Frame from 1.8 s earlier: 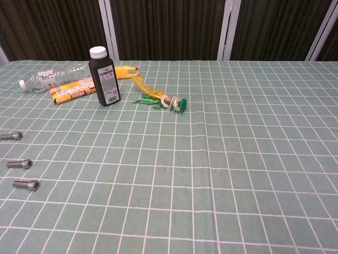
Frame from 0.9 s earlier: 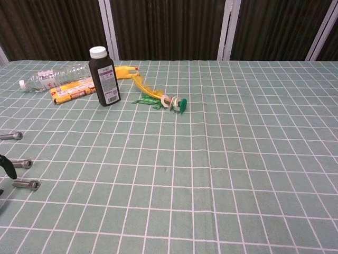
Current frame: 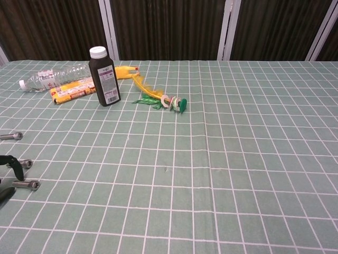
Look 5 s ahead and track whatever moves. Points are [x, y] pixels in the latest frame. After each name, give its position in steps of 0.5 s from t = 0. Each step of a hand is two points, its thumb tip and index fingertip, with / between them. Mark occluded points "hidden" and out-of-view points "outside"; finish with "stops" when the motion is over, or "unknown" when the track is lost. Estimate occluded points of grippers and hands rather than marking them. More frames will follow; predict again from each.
silver socket-head bolt: [26, 185] [25, 184] [27, 181] [29, 179] [32, 180] stops
silver socket-head bolt: [20, 164] [20, 164] [20, 164] [20, 164] [20, 164] [20, 164] [20, 164] [20, 164] [21, 162] [23, 161] [25, 158]
left robot hand: [14, 189]/[22, 180] [14, 187]/[19, 180] [14, 180]/[20, 174] [17, 176]/[24, 169] [15, 169]/[25, 160] [5, 163]/[16, 151] [3, 168]/[11, 160] [7, 167]/[13, 161] [8, 166]/[12, 161] [8, 163]/[12, 158] [9, 158]/[13, 153]

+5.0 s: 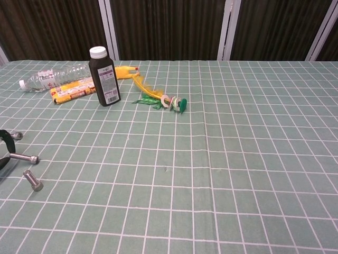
silver socket-head bolt: [11, 137] [11, 137] [11, 137] [11, 137] [11, 137] [11, 137] [11, 133] [12, 130] [15, 131] [5, 135] [1, 140]
left robot hand: [9, 158]/[13, 153] [11, 151]/[13, 148] [14, 144]/[17, 141] [0, 144]/[6, 133] [0, 143]/[4, 131] [4, 141]/[7, 134] [4, 137]/[7, 131] [5, 133]/[7, 128] [8, 133]/[10, 128] [2, 132]/[3, 126] [0, 135]/[0, 128]

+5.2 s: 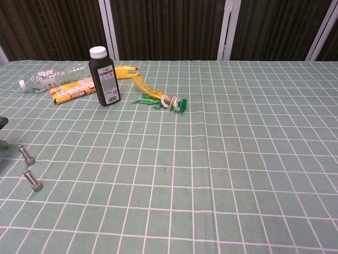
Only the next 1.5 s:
left robot hand: [0, 138]/[0, 130] [0, 139]/[0, 134] [0, 138]/[7, 132] [0, 127]/[11, 115]

